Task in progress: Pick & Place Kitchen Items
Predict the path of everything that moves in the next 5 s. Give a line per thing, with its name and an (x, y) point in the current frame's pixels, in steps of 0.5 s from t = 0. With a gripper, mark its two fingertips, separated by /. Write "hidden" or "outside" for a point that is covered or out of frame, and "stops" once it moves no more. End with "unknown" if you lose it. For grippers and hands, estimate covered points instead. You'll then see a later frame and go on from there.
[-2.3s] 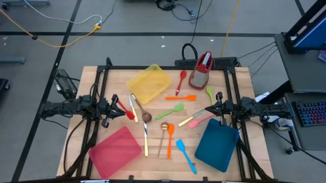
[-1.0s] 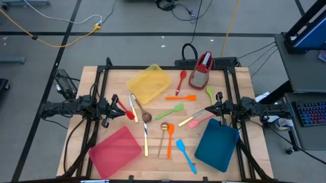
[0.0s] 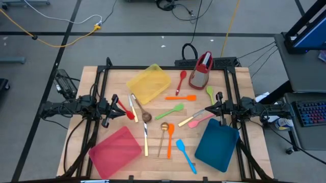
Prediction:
robot's left gripper: (126, 114)/(125, 115) (125, 113)/(124, 114) (124, 110)/(124, 111) (123, 109)/(123, 111) (125, 99)/(125, 100) (123, 98)/(124, 99) (123, 96)/(123, 98) (122, 93)/(123, 97) (124, 93)/(125, 98) (123, 92)/(124, 97) (129, 93)/(130, 98)

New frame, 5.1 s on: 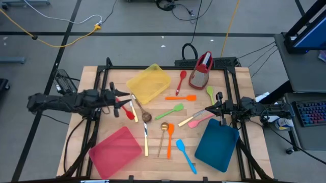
robot's left gripper: (131, 95)/(132, 100) (137, 103)/(138, 108) (142, 106)/(142, 111) (141, 108)/(140, 113) (134, 108)/(132, 112) (134, 108)/(132, 112) (135, 110)/(132, 113) (135, 111)/(133, 115) (134, 113)/(133, 114) (136, 111)/(135, 112) (141, 110)/(141, 111)
robot's right gripper: (205, 110)/(205, 110) (205, 110)/(205, 110) (206, 107)/(206, 107) (206, 105)/(207, 102) (201, 107)/(201, 101) (195, 107)/(196, 101) (193, 108)/(193, 102) stops

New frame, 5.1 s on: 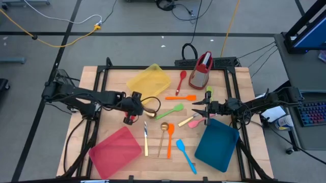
table knife with cream handle: (139, 110) (137, 121) (133, 141) (118, 151) stops
robot's left gripper: (142, 110)/(141, 111) (144, 120)/(144, 122) (136, 140)/(136, 141) (120, 149)/(120, 151) (120, 148)/(121, 149) (120, 147)/(122, 150) (122, 145)/(124, 149) (145, 136)/(146, 137) (150, 131)/(152, 134) (145, 135)/(148, 138) (143, 139)/(146, 141)

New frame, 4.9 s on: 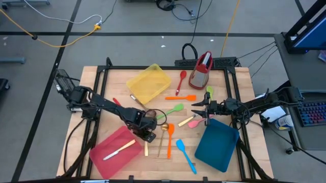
table knife with cream handle: (146, 139) (146, 139) (149, 135) (152, 130) (155, 126) (155, 126) (154, 124) (153, 124) (138, 134) (120, 147) (114, 153)
robot's left gripper: (143, 138)/(146, 141) (144, 139)/(148, 142) (150, 133)/(150, 133) (153, 127)/(153, 128) (152, 125)/(153, 129) (151, 126)/(151, 128) (152, 123)/(153, 125) (150, 122)/(151, 124) (134, 132)/(135, 134) (115, 144)/(117, 145) (108, 151)/(110, 153)

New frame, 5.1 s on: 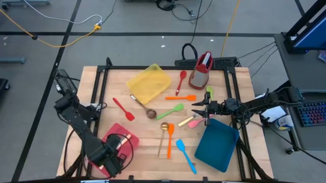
table knife with cream handle: (113, 154) (109, 149) (110, 145) stops
table knife with cream handle: (192, 118) (192, 118) (192, 118) (192, 118) (192, 118) (192, 118) (192, 118) (191, 118) (190, 116) (186, 115) (178, 112)
robot's left gripper: (109, 151)/(111, 152) (107, 146)/(109, 147) (110, 147)/(112, 148) (108, 146)/(111, 148) (110, 143)/(114, 146) (127, 119)/(130, 121) (136, 104)/(139, 107) (139, 98)/(141, 101) (139, 96)/(141, 99) (143, 99)/(145, 102) (161, 106)/(162, 110)
robot's right gripper: (191, 109)/(192, 104) (192, 109)/(192, 104) (192, 109)/(192, 104) (192, 109)/(192, 104) (191, 110)/(191, 105) (187, 115)/(186, 107) (188, 121)/(187, 114) (188, 121)/(188, 115) (187, 118)/(187, 115) (182, 116)/(182, 114) (175, 112)/(175, 110)

